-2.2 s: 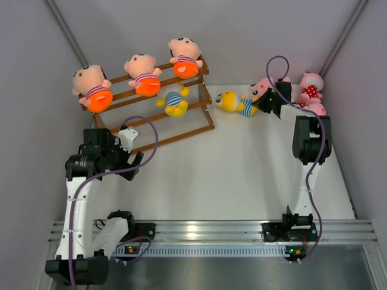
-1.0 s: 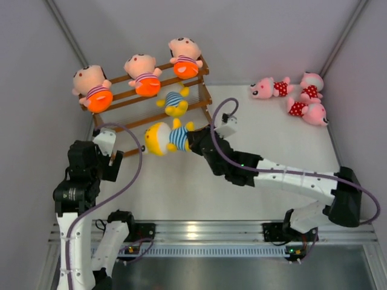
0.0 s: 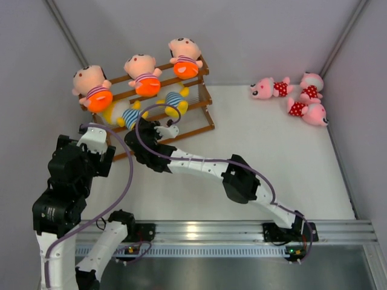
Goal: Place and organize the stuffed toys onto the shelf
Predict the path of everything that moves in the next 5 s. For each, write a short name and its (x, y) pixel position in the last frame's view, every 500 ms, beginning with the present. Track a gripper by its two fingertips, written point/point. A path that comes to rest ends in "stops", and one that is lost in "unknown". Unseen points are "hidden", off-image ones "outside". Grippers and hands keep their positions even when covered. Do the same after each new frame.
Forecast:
yellow plush with blue striped shirt: (124, 114) (123, 112) (125, 111) (127, 109) (127, 108) (126, 108) (125, 108) (120, 111) (113, 114) stops
robot's left gripper: (71, 149)/(102, 155) (72, 150)/(102, 156) (89, 146)/(115, 156) (122, 127)/(139, 137) (151, 110)/(159, 121) (138, 105)/(146, 114) (144, 114)/(144, 114) (131, 123)/(131, 123) (115, 126)/(115, 126) (112, 118)/(120, 132) (122, 114)/(131, 128)
robot's right gripper: (141, 118)/(141, 119) (140, 112)/(143, 117) (138, 114)/(147, 122) (177, 123)/(187, 128) (224, 119)/(234, 124) (222, 128)/(234, 131) stops

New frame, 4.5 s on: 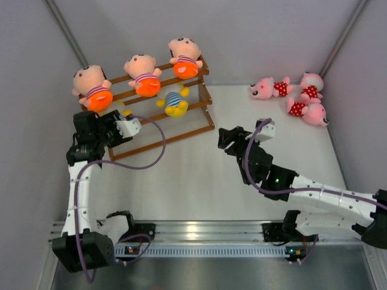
yellow plush with blue striped shirt: (112, 115) (112, 115) (115, 116) (118, 116) (122, 115) stops
pink plush with red dotted dress: (308, 112) (308, 112) (308, 112) (308, 112) (308, 112) (308, 112) (308, 112) (306, 112) (278, 111) (205, 163) (166, 179)
robot's left gripper: (112, 118)/(120, 132) (124, 114)/(133, 128) (129, 116)/(136, 127) (140, 122)/(140, 122) (138, 113)/(145, 128) (125, 102)/(140, 122) (114, 125)/(134, 141) (110, 132)/(131, 146) (118, 136)/(137, 151) (130, 149)/(146, 167) (140, 161)/(154, 181)
robot's right gripper: (222, 127)/(234, 131) (222, 128)/(235, 131) (222, 129)/(235, 133) (224, 131)/(238, 135) (244, 126)/(258, 131) (288, 125)/(302, 137) (312, 116)/(321, 130) (313, 110)/(319, 119) (306, 113)/(307, 114) (210, 153)/(210, 153) (160, 162)/(160, 161)

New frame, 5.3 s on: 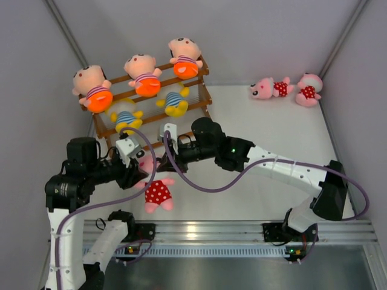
pink plush with red dotted dress: (155, 182) (153, 170) (153, 165) (156, 161) (177, 151) (189, 129) (186, 116) stops
robot's left gripper: (143, 167)/(148, 174) (143, 164)/(144, 164) (143, 159)/(143, 159) (141, 157)/(143, 159) (120, 154)/(141, 164) (117, 155)/(138, 164) (115, 155)/(136, 164) (115, 155)/(136, 164) (116, 155)/(137, 164) (117, 154)/(138, 164) (120, 150)/(139, 160)
robot's right gripper: (156, 169)/(156, 169) (167, 167)/(173, 146) (176, 200)/(175, 179) (160, 178)/(160, 176) (192, 166)/(192, 165) (195, 139)/(195, 138) (188, 131)/(192, 122) (190, 130)/(196, 117) (195, 131)/(205, 113) (268, 86)/(288, 87) (309, 92)/(320, 104)

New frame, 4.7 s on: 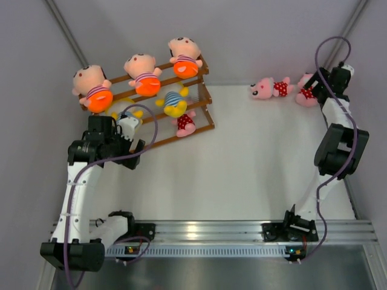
pink plush with red dotted dress: (310, 89) (308, 89) (305, 99) (276, 97) (223, 110) (177, 150) (152, 142) (151, 128) (152, 126) stops
robot's left gripper: (119, 152)/(139, 162) (120, 151)/(139, 161) (119, 154)/(139, 163) (117, 168)/(137, 178) (111, 173)/(133, 182) (110, 173)/(132, 181) (103, 172)/(126, 180) (104, 171)/(126, 180) (105, 171)/(127, 180) (110, 171)/(131, 181) (112, 168)/(132, 177)
robot's right gripper: (305, 85)/(320, 95) (305, 98)/(313, 108) (306, 106)/(307, 107) (281, 110)/(282, 111) (235, 123)/(235, 123) (190, 171)/(191, 171) (164, 145)/(164, 145) (159, 136)/(162, 136) (165, 146)/(177, 146) (242, 99)/(256, 102) (290, 87)/(298, 95)

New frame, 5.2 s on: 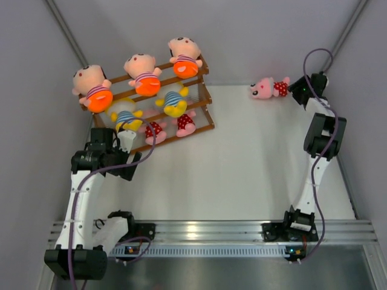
pink plush with red dotted dress: (271, 88) (272, 103) (236, 117) (189, 140) (147, 152) (129, 148) (145, 169) (150, 183) (147, 184) (148, 185) (150, 173)
robot's left gripper: (112, 165)/(133, 174) (114, 165)/(135, 174) (114, 166)/(136, 177) (116, 168)/(138, 182) (121, 164)/(141, 179) (120, 159)/(122, 160) (127, 164)/(127, 164) (138, 179)/(138, 179) (114, 185)/(117, 187) (113, 183)/(129, 191) (119, 181)/(137, 193)
robot's right gripper: (286, 89)/(292, 96) (288, 108)/(288, 108) (255, 103)/(255, 103) (202, 131)/(202, 131) (155, 142)/(156, 142) (141, 143)/(141, 142) (160, 149)/(173, 142) (178, 140)/(190, 123) (158, 160)/(166, 147) (146, 171)/(157, 161) (167, 170)/(167, 170)

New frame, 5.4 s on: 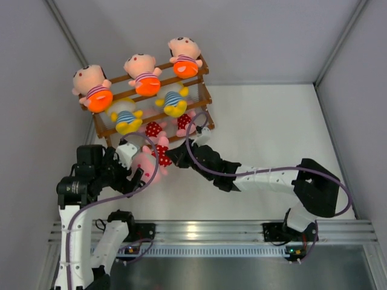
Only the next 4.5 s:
yellow plush with blue striped shirt: (125, 115) (125, 115) (125, 115) (125, 115) (125, 115) (125, 115) (123, 115) (117, 112) stops
pink plush with red dotted dress: (152, 162) (148, 156) (157, 155) (166, 166) (168, 169) (163, 168) (136, 149) (121, 148) (123, 139) (124, 134)
robot's left gripper: (122, 170)/(140, 184) (128, 166)/(140, 176) (140, 169)/(141, 170) (145, 171)/(145, 172) (145, 172)/(145, 172) (110, 151)/(131, 166) (74, 163)/(103, 161) stops
robot's right gripper: (167, 152)/(167, 152) (161, 145)/(162, 145) (179, 160)/(191, 149) (190, 159)/(191, 136) (183, 156)/(182, 145) (185, 168)/(185, 167) (144, 156)/(144, 156) (134, 158)/(135, 159) (133, 151)/(133, 152) (131, 145)/(138, 149)

